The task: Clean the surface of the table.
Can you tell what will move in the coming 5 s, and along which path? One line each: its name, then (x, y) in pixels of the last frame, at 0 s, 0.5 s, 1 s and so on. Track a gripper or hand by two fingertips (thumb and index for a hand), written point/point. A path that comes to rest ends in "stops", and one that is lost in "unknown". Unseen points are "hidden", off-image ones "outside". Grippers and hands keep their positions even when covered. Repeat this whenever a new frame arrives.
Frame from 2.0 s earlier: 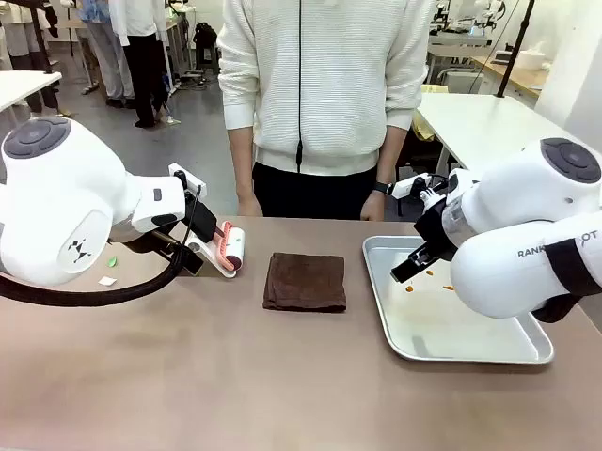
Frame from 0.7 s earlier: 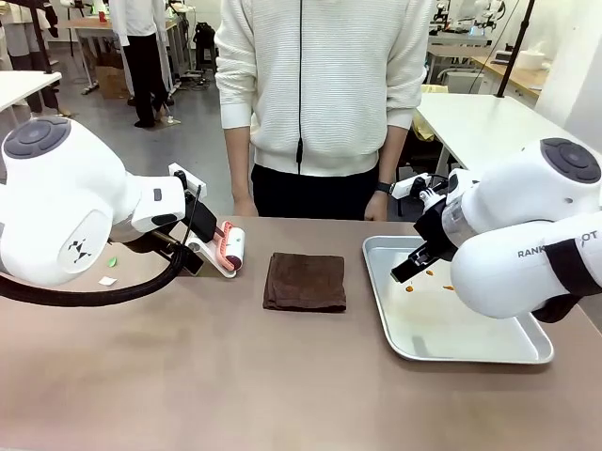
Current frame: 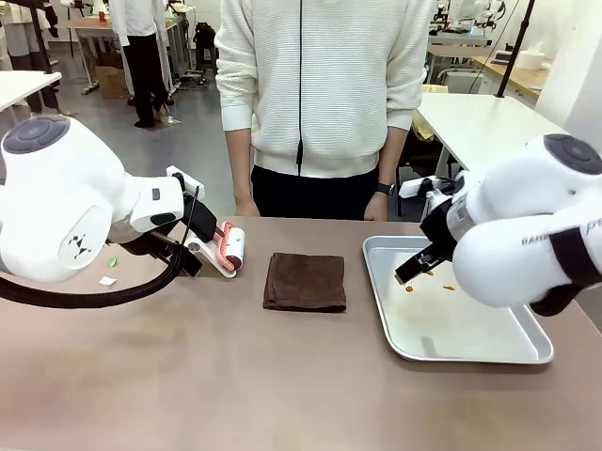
robot's left gripper: (197, 277)/(163, 257) (176, 275)/(147, 280) (68, 185)/(70, 219) outside/(8, 213) outside outside outside (13, 138)/(9, 174) (135, 157)/(118, 181) (193, 195)/(166, 213) (191, 202)/(163, 219)
robot's right gripper: (432, 263)/(399, 279) (436, 283)/(408, 263) (493, 257)/(492, 212) outside outside outside outside (567, 221)/(560, 184) (428, 236)/(398, 211) (368, 277)/(332, 256) (365, 279)/(329, 259)

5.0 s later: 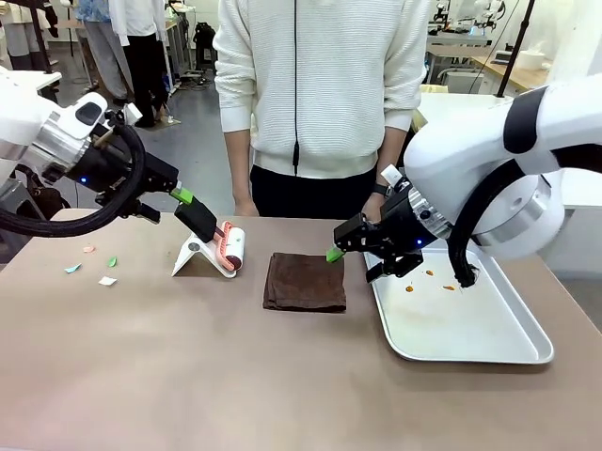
pink lint roller with black handle: (214, 232) (214, 232) (214, 232) (214, 232) (214, 232) (215, 232) (215, 233) (215, 233) (218, 231) (223, 212) (171, 197)
brown cloth: (305, 283) (305, 283) (305, 283) (305, 283) (305, 283) (305, 283) (304, 283) (304, 283) (301, 283) (299, 266) (321, 235)
robot's left gripper: (191, 202)/(163, 219) (192, 202)/(162, 219) (201, 195)/(169, 217) (208, 194)/(177, 217) (207, 197)/(176, 220) (197, 213)/(196, 213) (199, 212)/(195, 215) (202, 211)/(194, 216) (203, 210)/(195, 215) (210, 188)/(204, 195) (154, 174)/(151, 185)
robot's right gripper: (365, 279)/(329, 259) (363, 269)/(327, 249) (350, 268)/(315, 253) (350, 275)/(314, 262) (350, 282)/(312, 270) (333, 282)/(323, 279) (328, 279)/(327, 279) (328, 280)/(326, 279) (326, 279)/(324, 278) (306, 246)/(304, 245) (327, 204)/(327, 202)

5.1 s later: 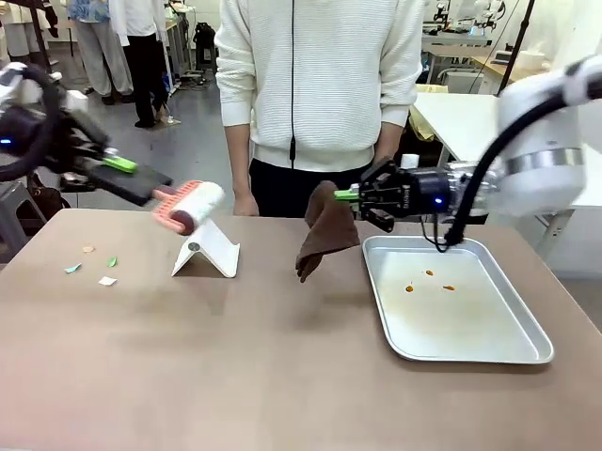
pink lint roller with black handle: (158, 195) (50, 214) (10, 214) (5, 206) (9, 227) (10, 234) (10, 234) (10, 234) (10, 234) (11, 235) (15, 241)
brown cloth: (327, 228) (401, 230) (488, 237) (556, 274) (569, 281) stops
hand on the left: (257, 216)/(250, 225) (255, 216)/(248, 225) (255, 216)/(248, 225) (255, 216)/(249, 225) (256, 216)/(249, 225) (257, 216)/(250, 225) (256, 216)/(249, 225) (232, 181)/(223, 189) (177, 176)/(135, 177) stops
robot's left gripper: (129, 171)/(128, 182) outside/(2, 212) outside outside outside outside outside outside outside outside outside
robot's right gripper: (336, 201)/(336, 198) (408, 188)/(409, 185) (499, 205)/(500, 203) (598, 251)/(600, 249) (592, 261)/(594, 259) stops

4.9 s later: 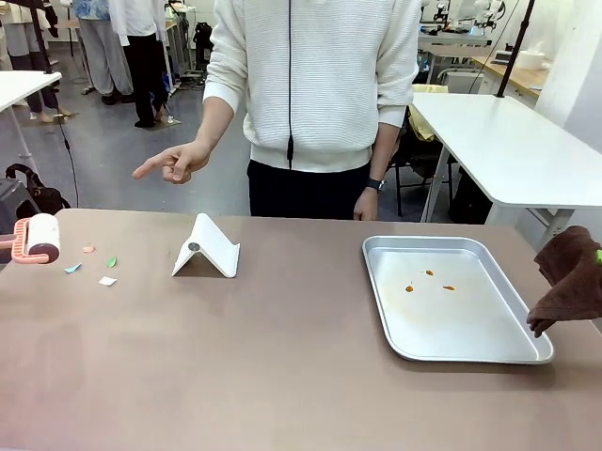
pink lint roller with black handle: (14, 240) (20, 249) (26, 256) (35, 260) (57, 253) (81, 245) (100, 240) (82, 249) (40, 267) (5, 284) (2, 294)
blue paper scrap: (72, 269) (72, 269) hidden hidden hidden (110, 240) hidden hidden hidden (38, 287) (24, 301)
pink paper scrap: (89, 249) (89, 249) (89, 249) (89, 249) hidden hidden (123, 225) (101, 230) (65, 240) (33, 251) (21, 264)
green paper scrap: (112, 262) (112, 262) (112, 262) (112, 262) (112, 262) hidden (129, 239) hidden hidden hidden hidden
hand on the left: (176, 177)/(133, 177) (176, 178)/(134, 179) (178, 181)/(138, 184) (193, 183)/(169, 191) (232, 219)/(225, 227) (221, 226)/(215, 236) (218, 226)/(212, 235) (228, 224)/(222, 233) (247, 221)/(240, 230) (261, 219)/(254, 228) (261, 219)/(254, 228)
hand on the right: (356, 217)/(361, 226) (356, 217)/(361, 226) (352, 218)/(358, 227) (348, 218)/(354, 227) (339, 219)/(345, 229) (345, 219)/(352, 229) (343, 218)/(349, 229) (347, 218)/(353, 228) (357, 218)/(362, 228) (364, 218)/(370, 228) (367, 219)/(373, 229)
robot's left gripper: outside outside outside outside (20, 246)/(16, 255) (51, 238)/(47, 246) (74, 230)/(70, 238) (71, 207)/(70, 217) outside outside outside

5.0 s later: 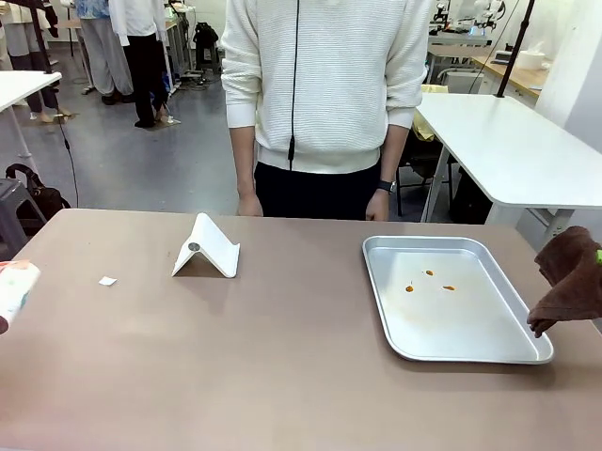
pink lint roller with black handle: (2, 294) (6, 281) (45, 251) (51, 268) (50, 271) (73, 264) (84, 246) (24, 270) (5, 285) (1, 292) (1, 292)
blue paper scrap: (24, 301) (43, 286) hidden hidden hidden hidden (123, 239) hidden hidden hidden hidden
pink paper scrap: (21, 264) (37, 252) (84, 229) (89, 250) (87, 254) hidden hidden hidden hidden hidden hidden
green paper scrap: hidden hidden (68, 255) (76, 275) (74, 279) hidden hidden hidden hidden hidden hidden
robot's left gripper: outside outside outside (15, 256)/(11, 265) (17, 259)/(12, 268) (42, 253)/(38, 262) (67, 242)/(65, 252) outside outside outside outside

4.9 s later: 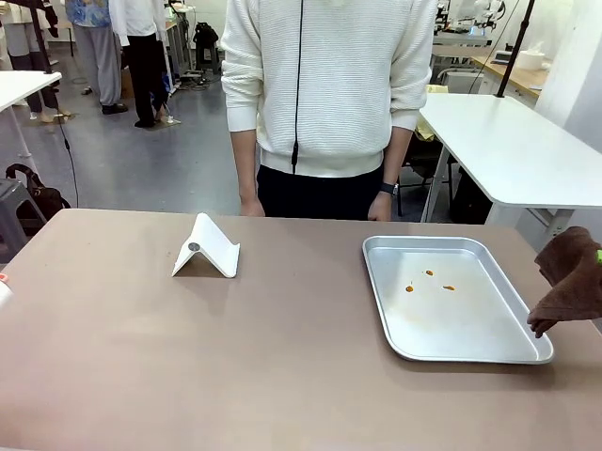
brown cloth: (573, 279) (573, 279) (563, 284) (517, 277) (486, 264) (465, 275) (456, 281) (439, 279) (416, 279) (404, 281) (407, 281)
robot's right gripper: (594, 259)/(597, 257) (594, 259)/(597, 257) (588, 263)/(590, 261) (523, 258)/(523, 257) (493, 243)/(493, 243) (474, 264)/(472, 263) (455, 279)/(453, 278) (440, 277)/(439, 276) (412, 277)/(411, 277) (398, 281)/(397, 280) (403, 281)/(401, 281)

